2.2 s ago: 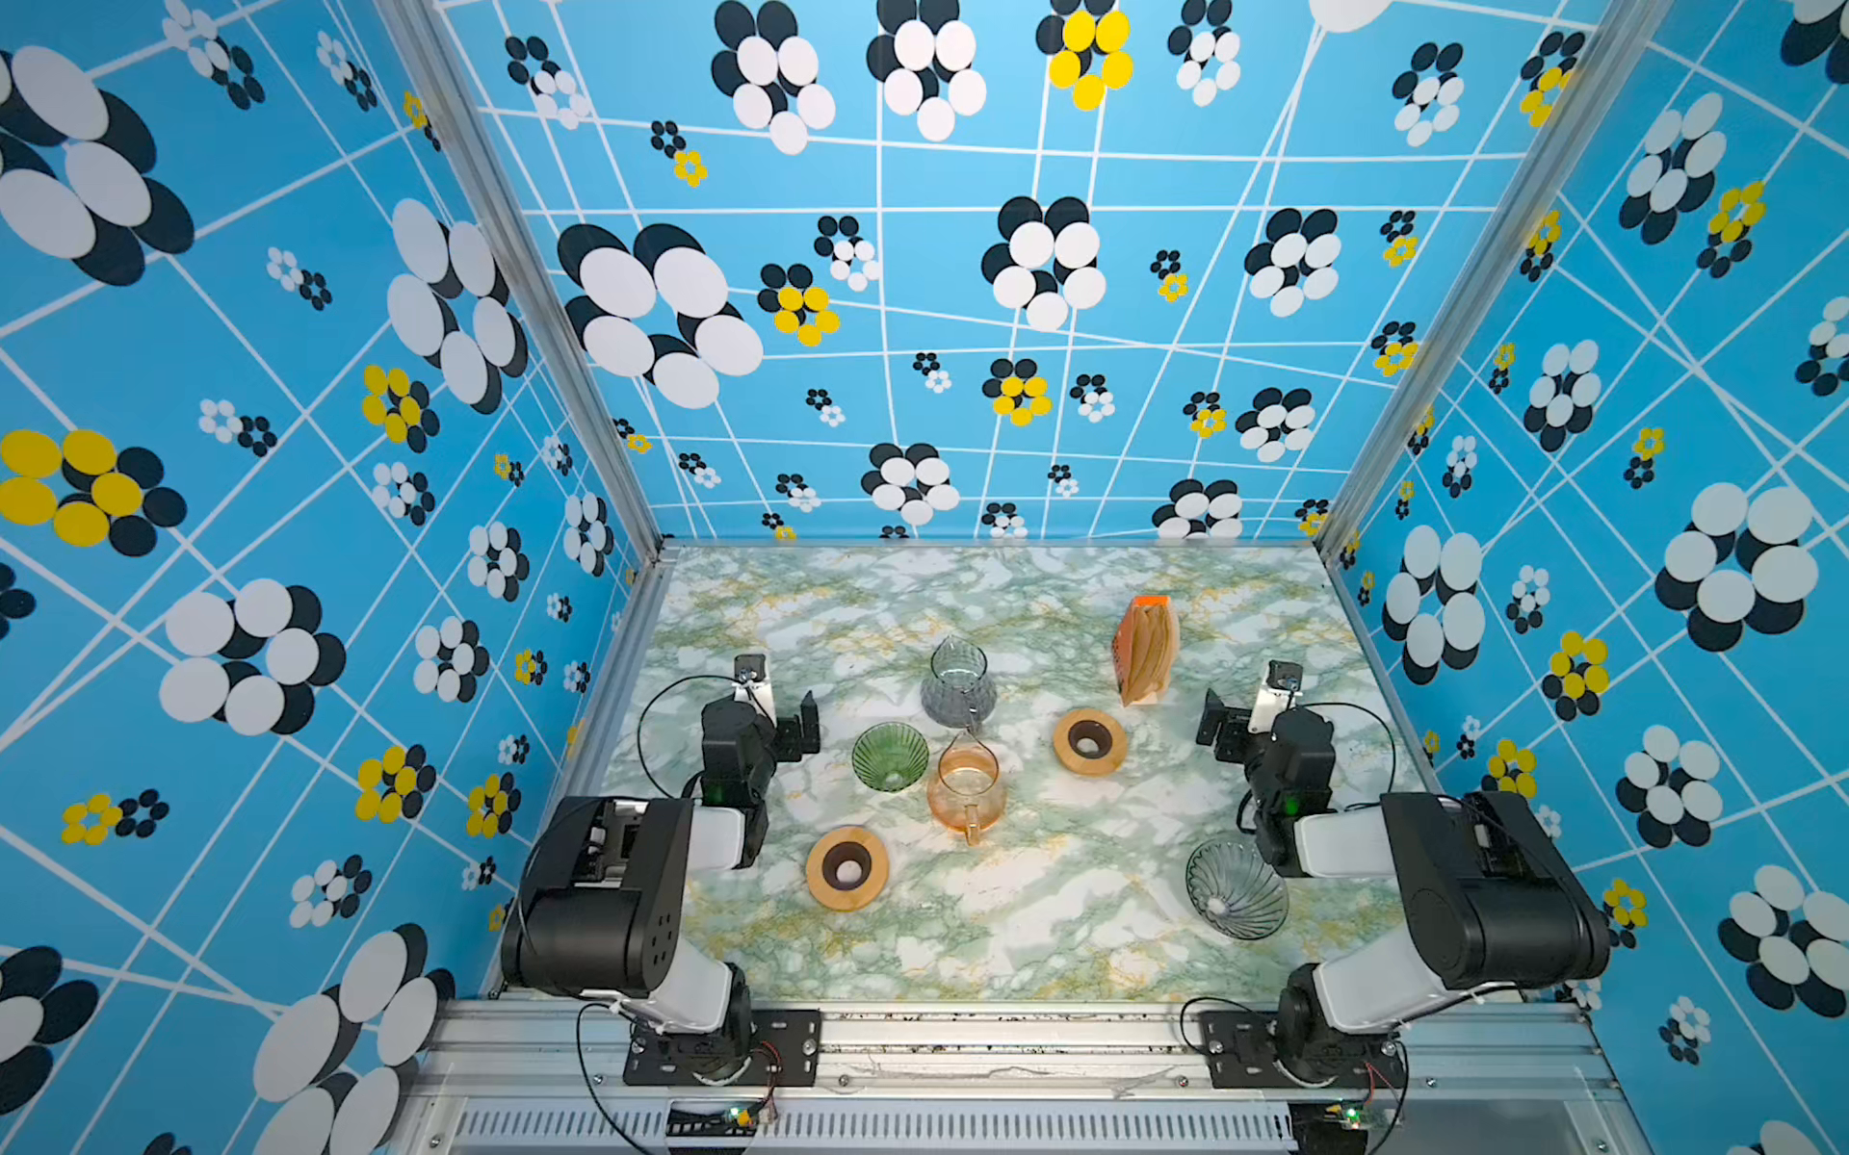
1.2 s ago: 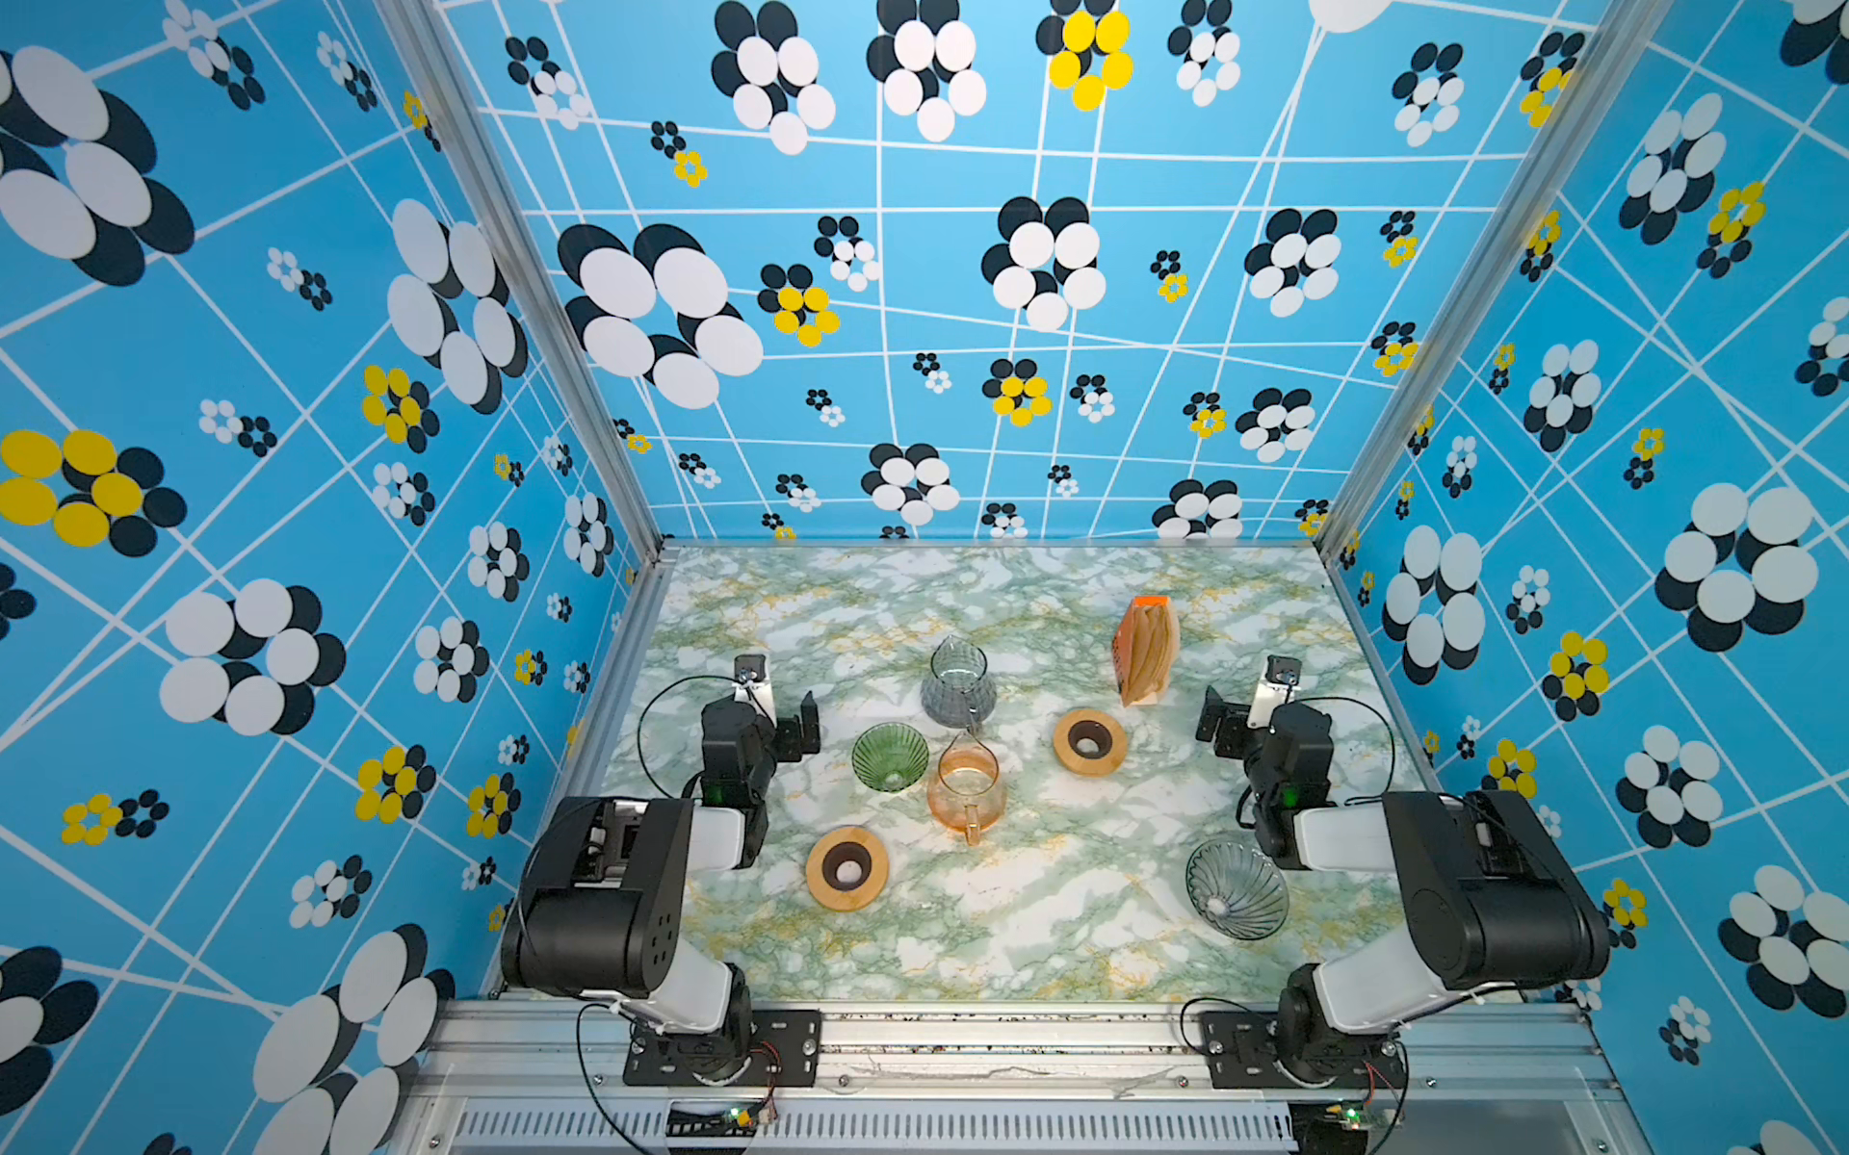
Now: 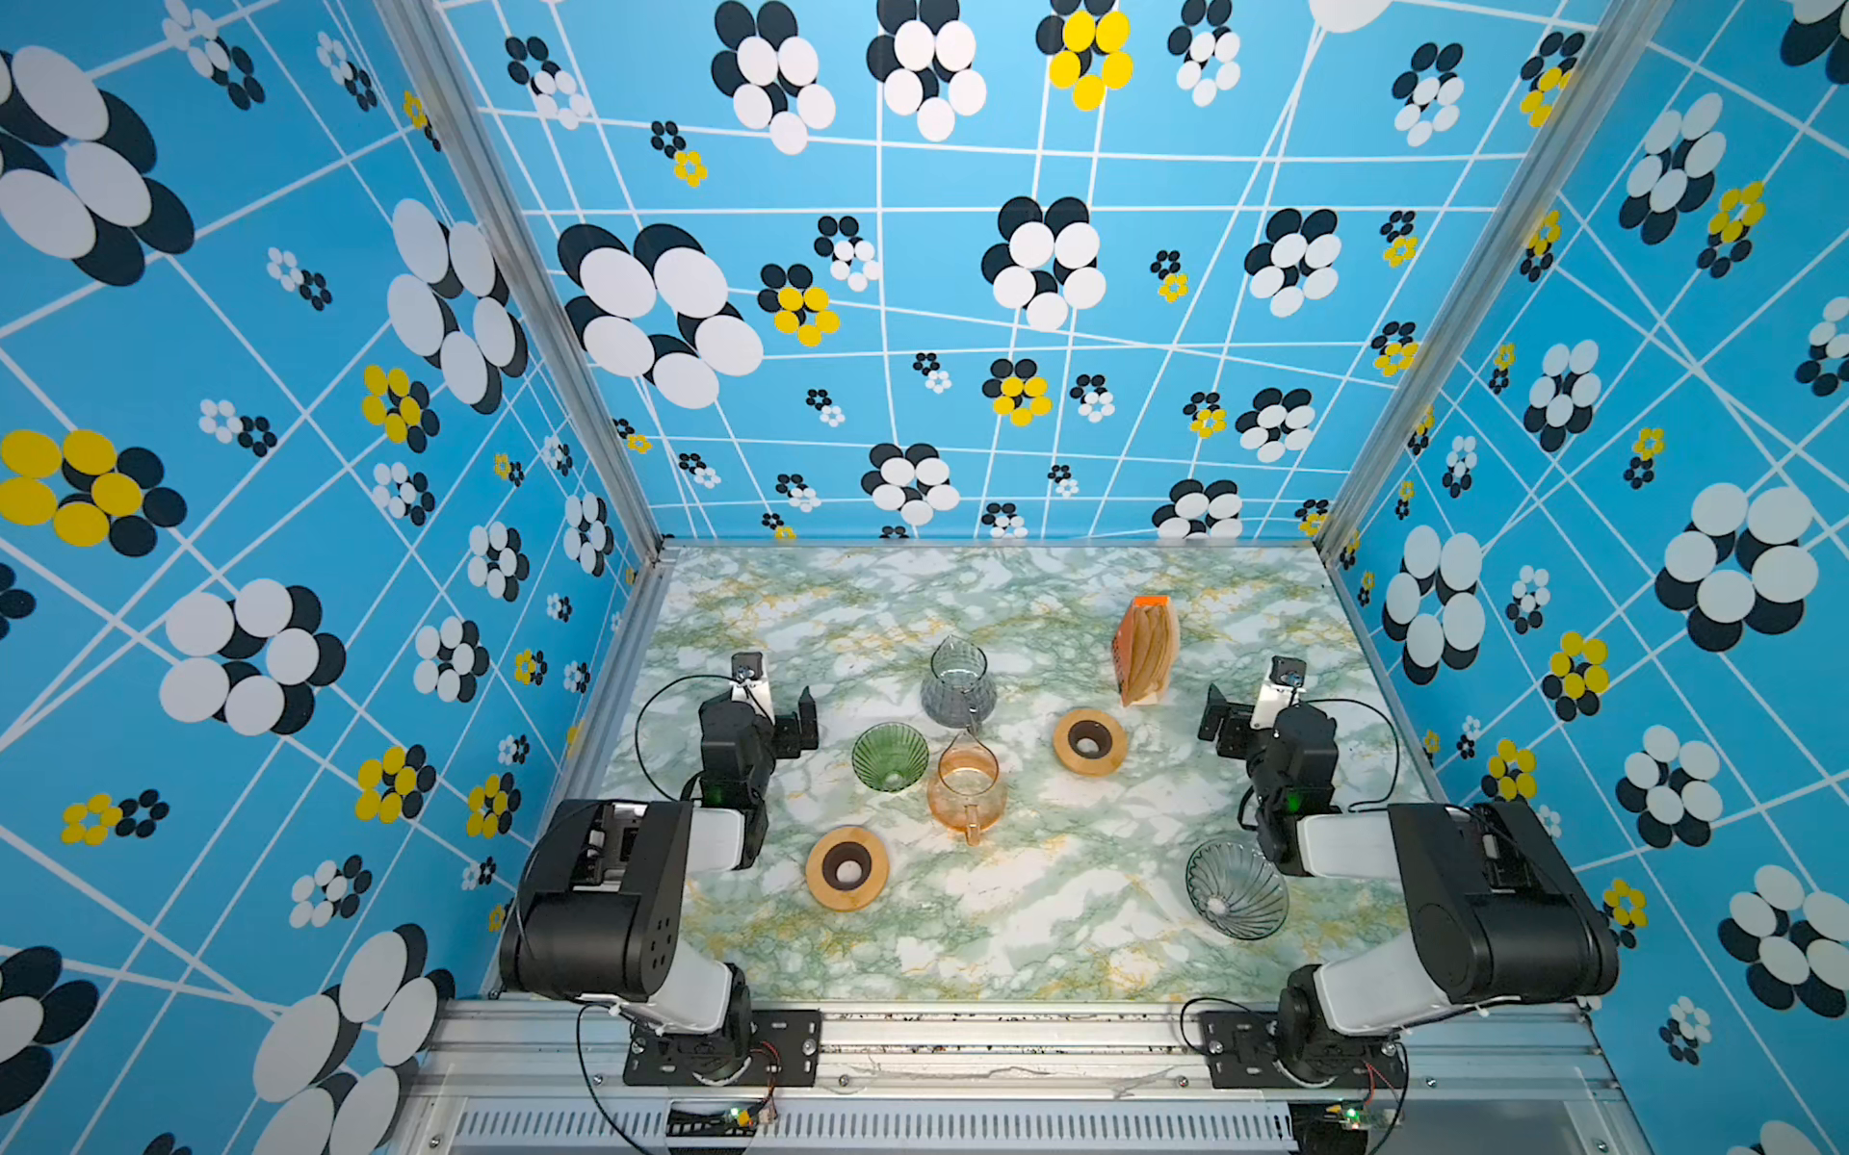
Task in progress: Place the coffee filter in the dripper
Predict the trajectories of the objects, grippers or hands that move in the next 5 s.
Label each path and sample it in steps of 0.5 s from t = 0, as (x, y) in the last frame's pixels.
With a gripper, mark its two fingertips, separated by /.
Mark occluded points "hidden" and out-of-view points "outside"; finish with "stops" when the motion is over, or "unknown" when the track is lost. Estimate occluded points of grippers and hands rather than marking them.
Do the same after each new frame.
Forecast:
robot's left gripper: (738, 691)/(807, 691) (725, 681)/(798, 678) (766, 627)/(840, 616) (847, 585)/(910, 577) (883, 587)/(939, 582) (887, 604)/(949, 603) (892, 610)/(957, 615) stops
robot's right gripper: (1213, 687)/(1284, 697) (1221, 677)/(1295, 688) (1193, 663)/(1265, 679) (1086, 740)/(1156, 735) (1009, 802)/(1062, 789) (982, 836)/(1017, 829) (968, 828)/(998, 825) (954, 825)/(979, 822) (958, 822)/(977, 820) (964, 819)/(978, 817) (982, 823)/(994, 822)

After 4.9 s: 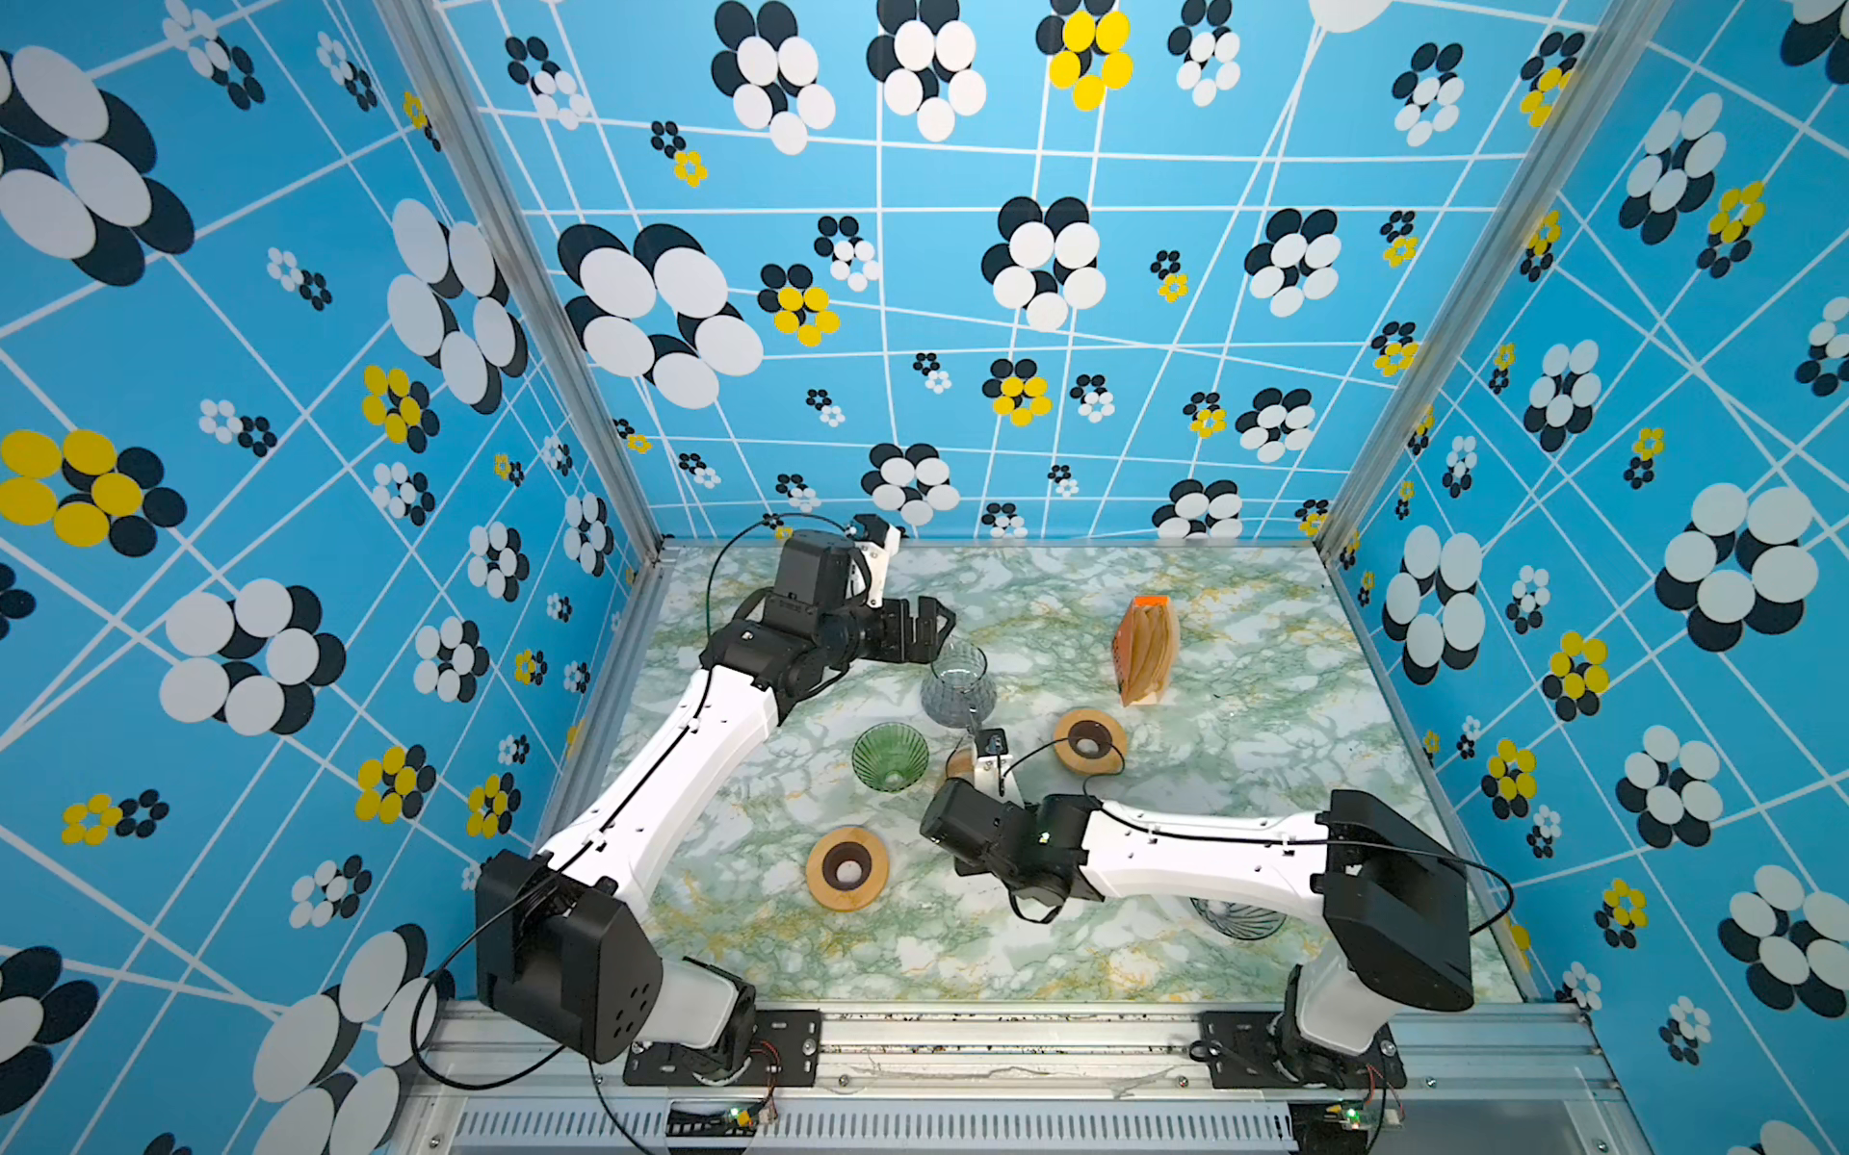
amber glass carafe: (976, 788) (998, 815) (1014, 840) (1029, 849) stops
robot's left gripper: (888, 613)/(954, 619) (886, 613)/(953, 619) (886, 613)/(953, 619) (886, 613)/(953, 619) (886, 613)/(953, 619) (886, 612)/(952, 619) (886, 612)/(952, 619) (904, 613)/(967, 623) (905, 717)/(956, 742) (874, 719)/(931, 753) (872, 717)/(931, 751)
robot's right gripper: (974, 821)/(987, 820) (1012, 848)/(1024, 846) (1024, 880)/(1037, 878) (1038, 886)/(1051, 884) (1035, 886)/(1049, 884) (1029, 886)/(1053, 883) (1034, 886)/(1073, 880) (1073, 835)/(1118, 832) (1117, 784)/(1155, 796) (1114, 745)/(1140, 764) (1117, 732)/(1142, 750)

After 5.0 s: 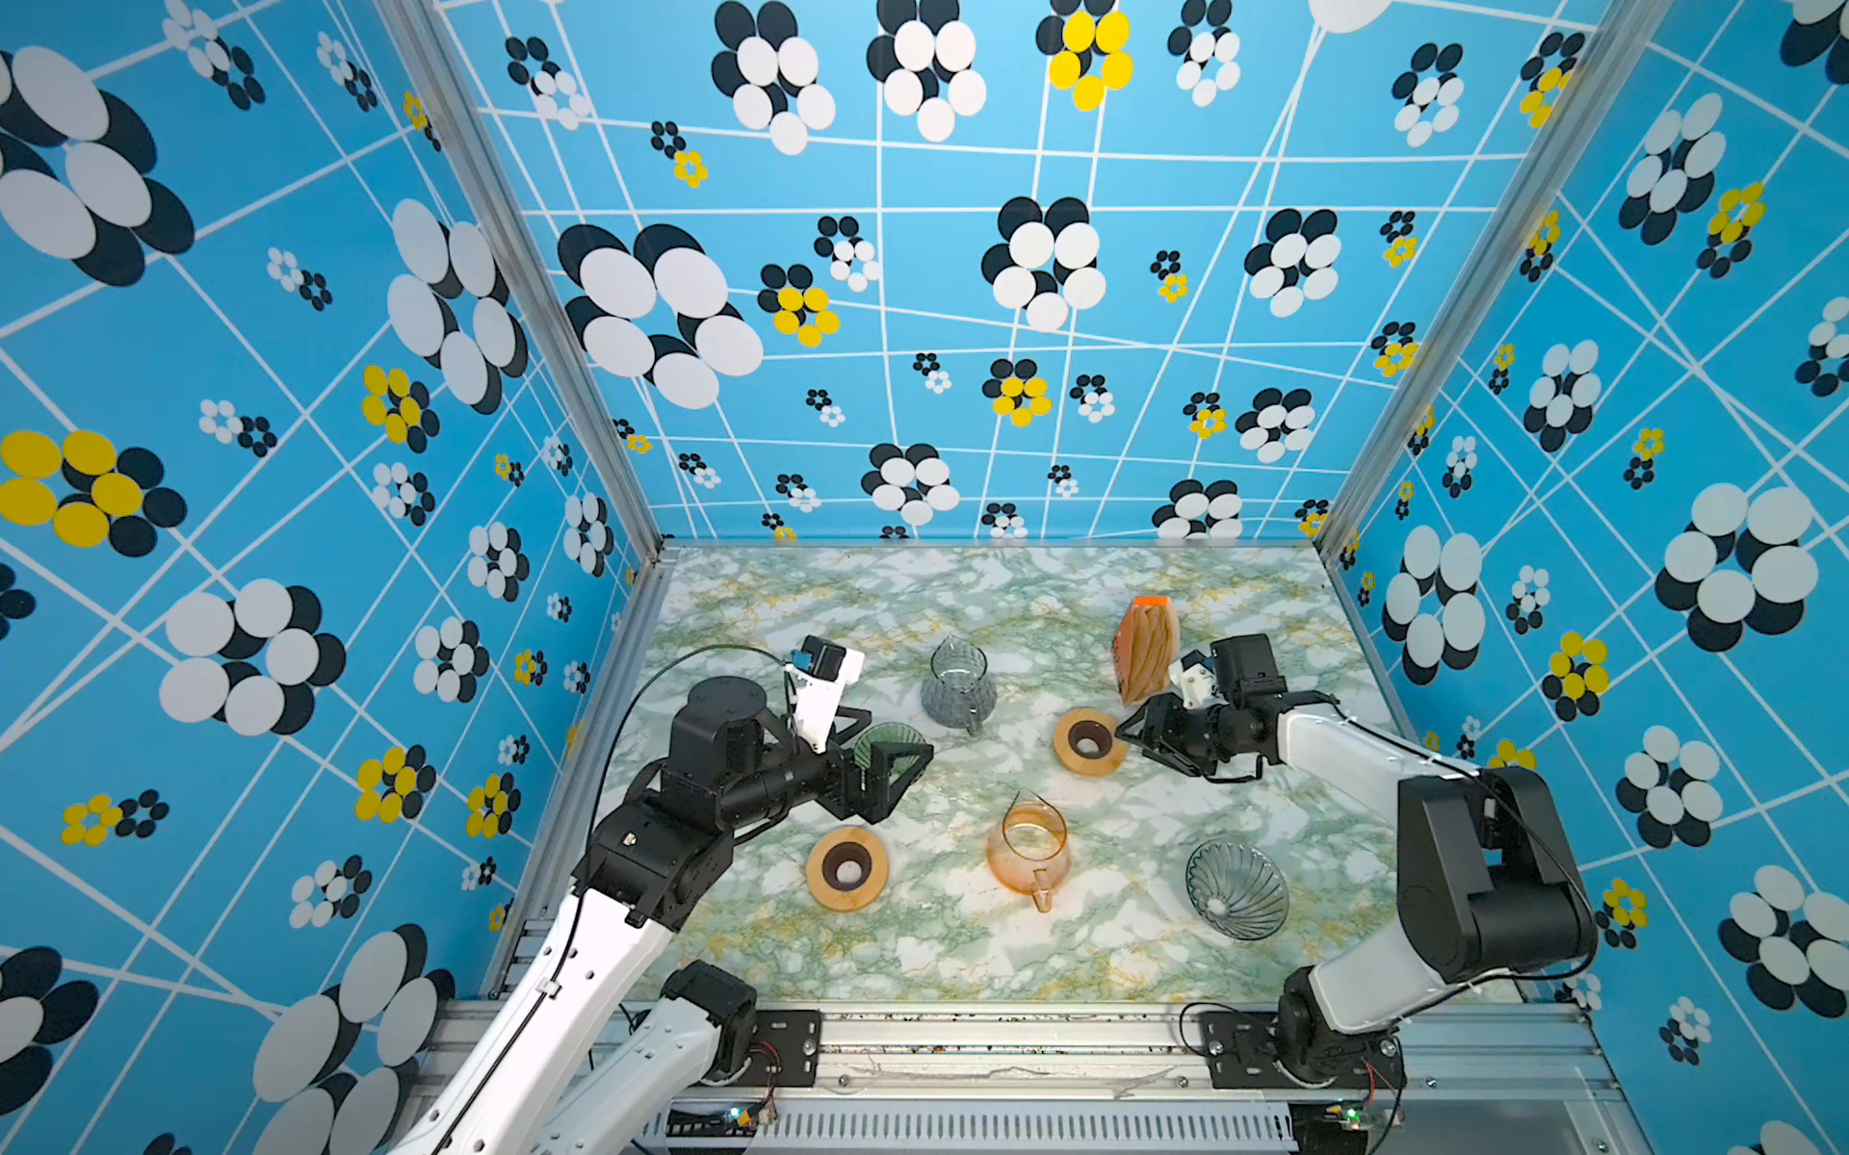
robot's right gripper: (1117, 732)/(1142, 750) (1112, 736)/(1133, 750) (1109, 738)/(1128, 750) (1105, 735)/(1118, 745) (1106, 723)/(1115, 730) (1104, 712)/(1112, 716) (1115, 707)/(1122, 707) (1107, 712)/(1118, 710) (1100, 727)/(1114, 724) stops

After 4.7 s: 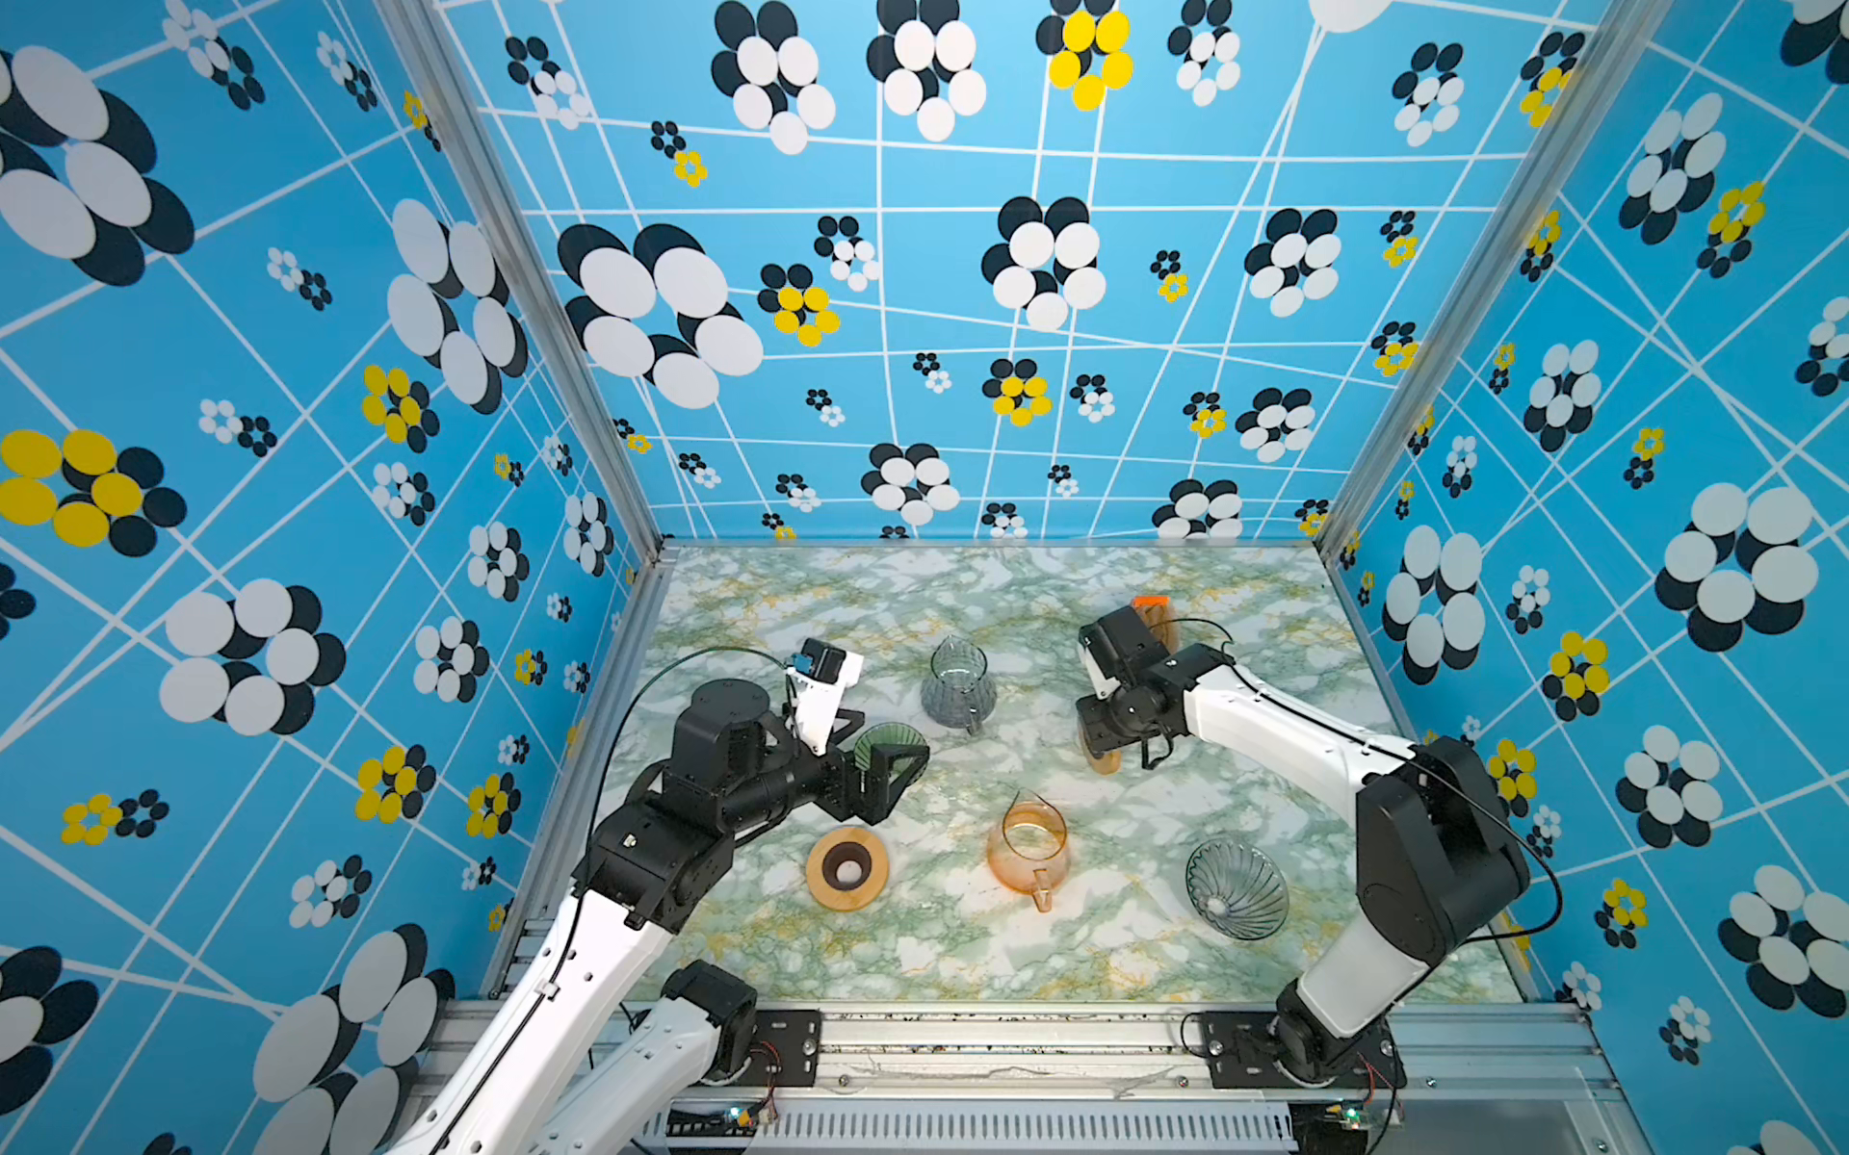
wooden ring holder: (1101, 736) (1111, 721) (1083, 749) (1051, 784) (1038, 804) (1035, 814) (1034, 819) stops
robot's left gripper: (866, 718)/(927, 752) (866, 719)/(928, 753) (894, 747)/(946, 789) (917, 783)/(963, 829) (926, 799)/(981, 826) (950, 806)/(1010, 814) (971, 827)/(1033, 829) (986, 830)/(1046, 830) stops
robot's right gripper: (1095, 728)/(1109, 724) (1104, 715)/(1113, 712) (1096, 730)/(1105, 730) (1065, 777)/(1070, 780) (1055, 793)/(1059, 796) (1051, 803)/(1055, 808) (1051, 808)/(1056, 812) (1051, 809)/(1056, 813) (1058, 816)/(1066, 822) (1063, 814)/(1074, 821) (1067, 809)/(1083, 817)

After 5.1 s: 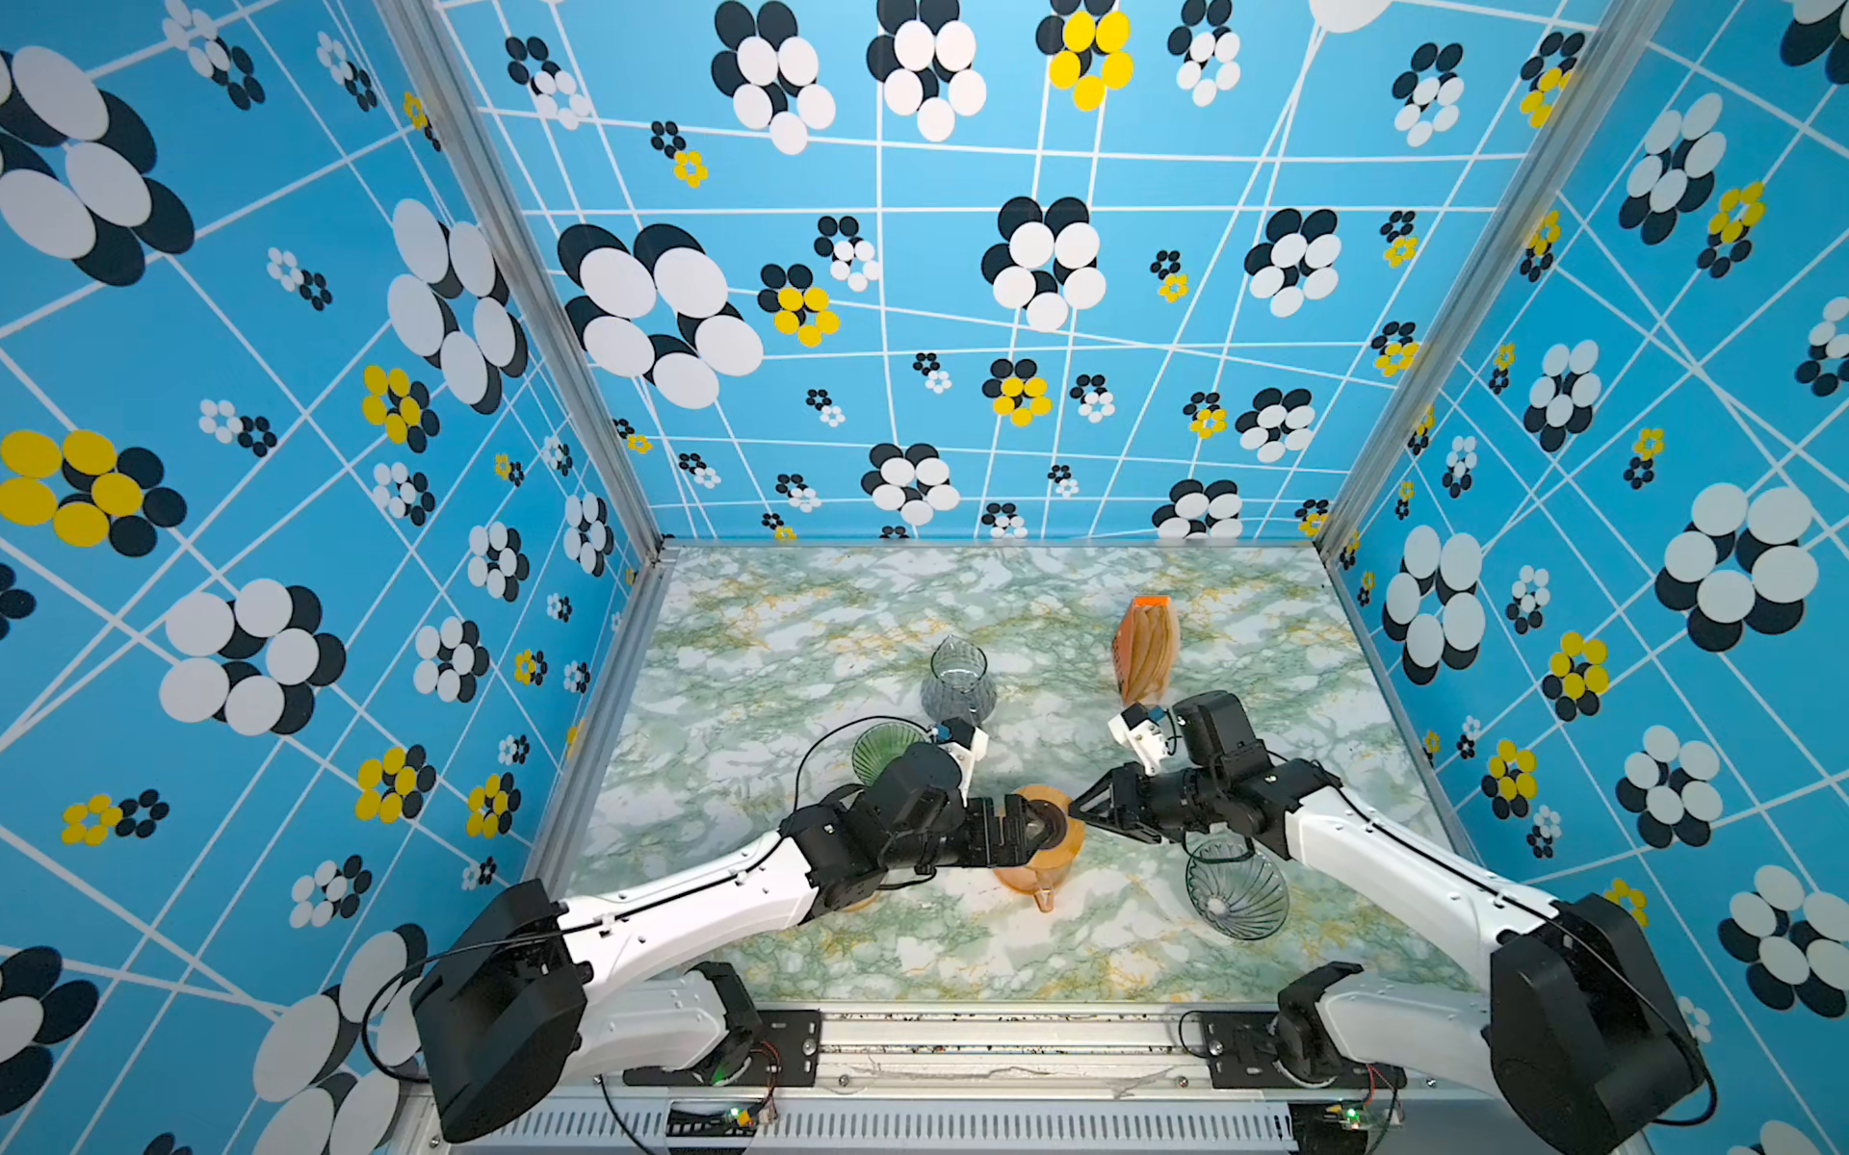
robot's left gripper: (993, 829)/(1053, 827) (994, 826)/(1055, 824) (994, 828)/(1055, 826) (994, 828)/(1055, 826) (981, 819)/(1046, 823) (1005, 757)/(1066, 795) (1039, 743)/(1095, 786) (1016, 741)/(1068, 787) (991, 724)/(1038, 782) stops
robot's right gripper: (1070, 811)/(1085, 818) (1081, 816)/(1090, 820) (1076, 824)/(1083, 827) (1074, 822)/(1080, 825) (1088, 803)/(1102, 808) (1182, 824)/(1212, 831) (1201, 857)/(1233, 863) (1181, 875)/(1216, 873) (1170, 881)/(1201, 875) (1177, 889)/(1202, 883) (1189, 892)/(1206, 888)

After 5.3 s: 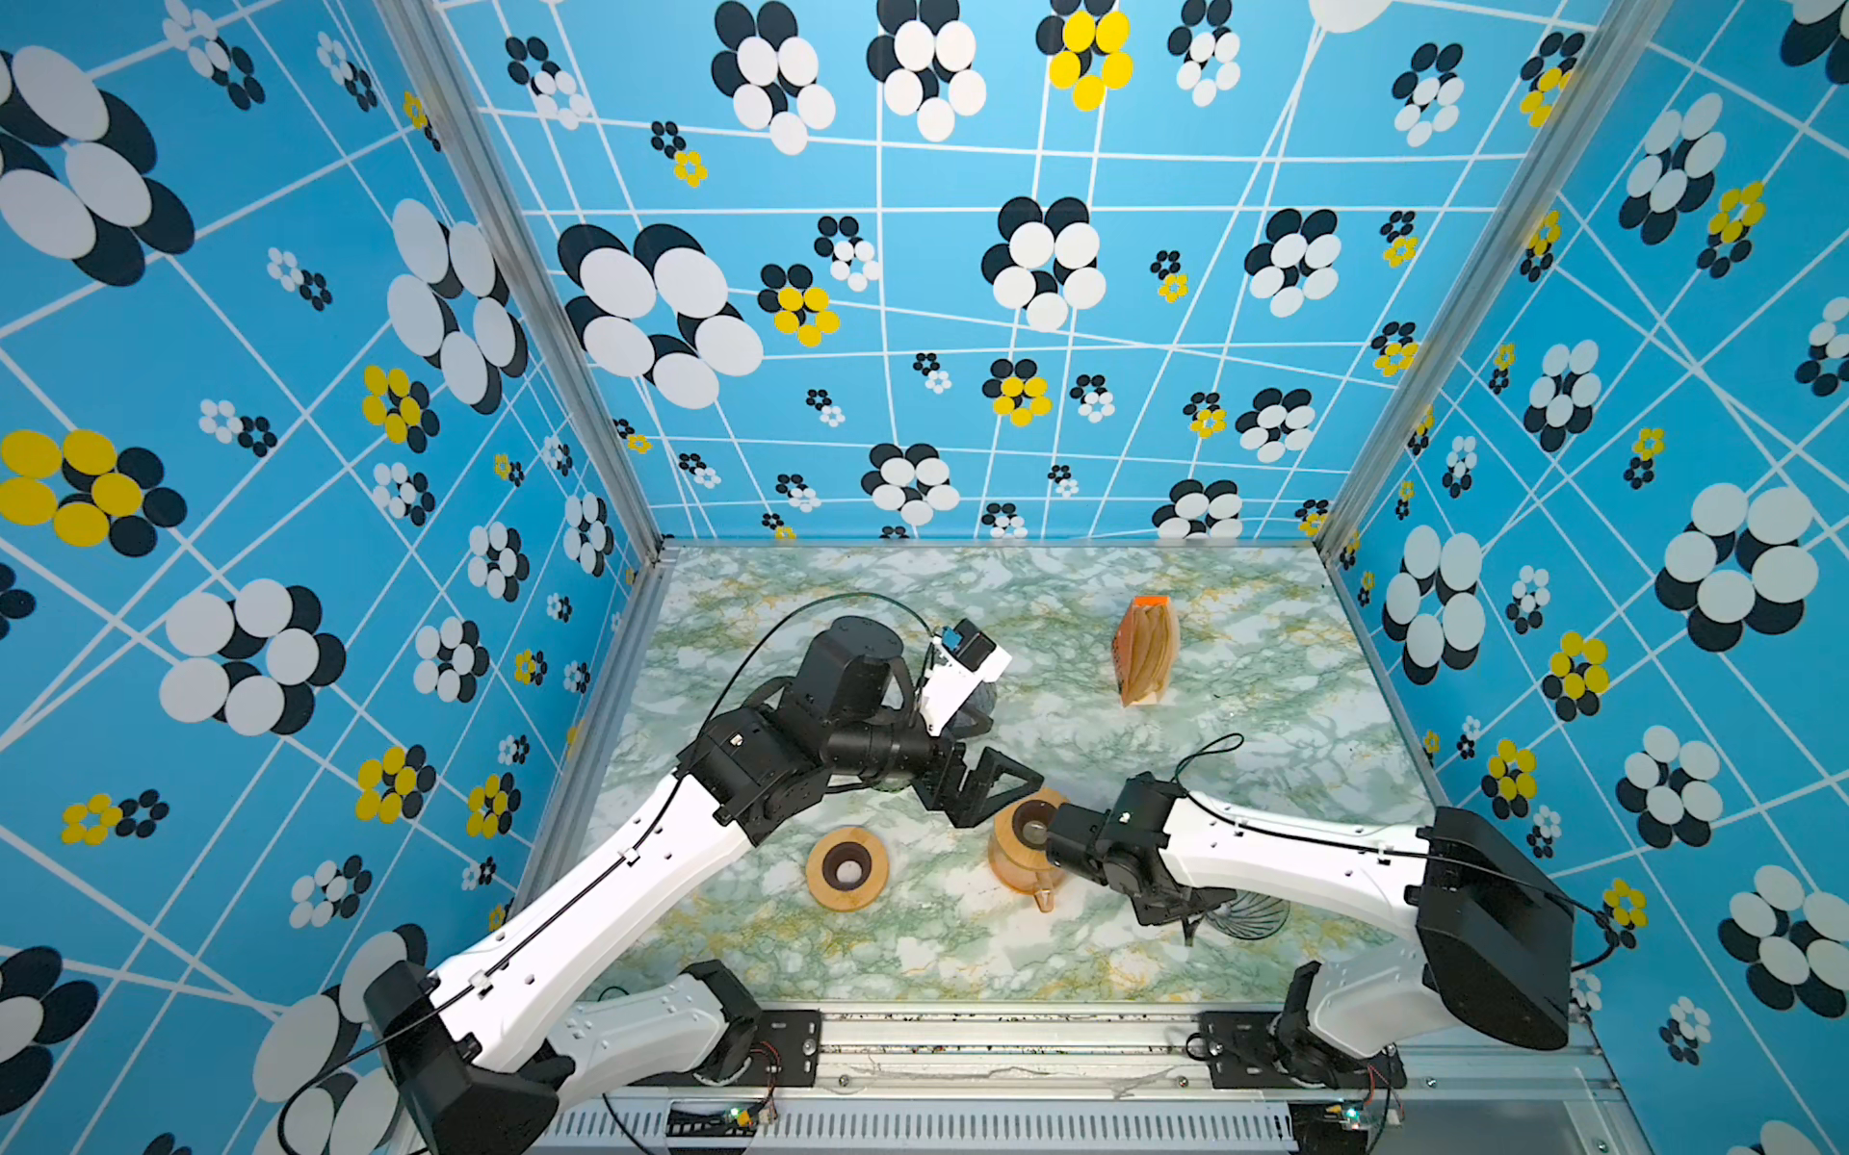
grey ribbed glass dripper: (1239, 886) (1225, 858) (1164, 817) (1150, 811) stops
robot's right gripper: (1192, 889)/(1204, 886) (1187, 863)/(1192, 861) (1137, 825)/(1141, 823) (1121, 821)/(1125, 818) (1118, 824)/(1125, 820) (1112, 827)/(1129, 818) (1105, 834)/(1136, 821) (1157, 795)/(1193, 803) (1167, 804)/(1199, 819) stops

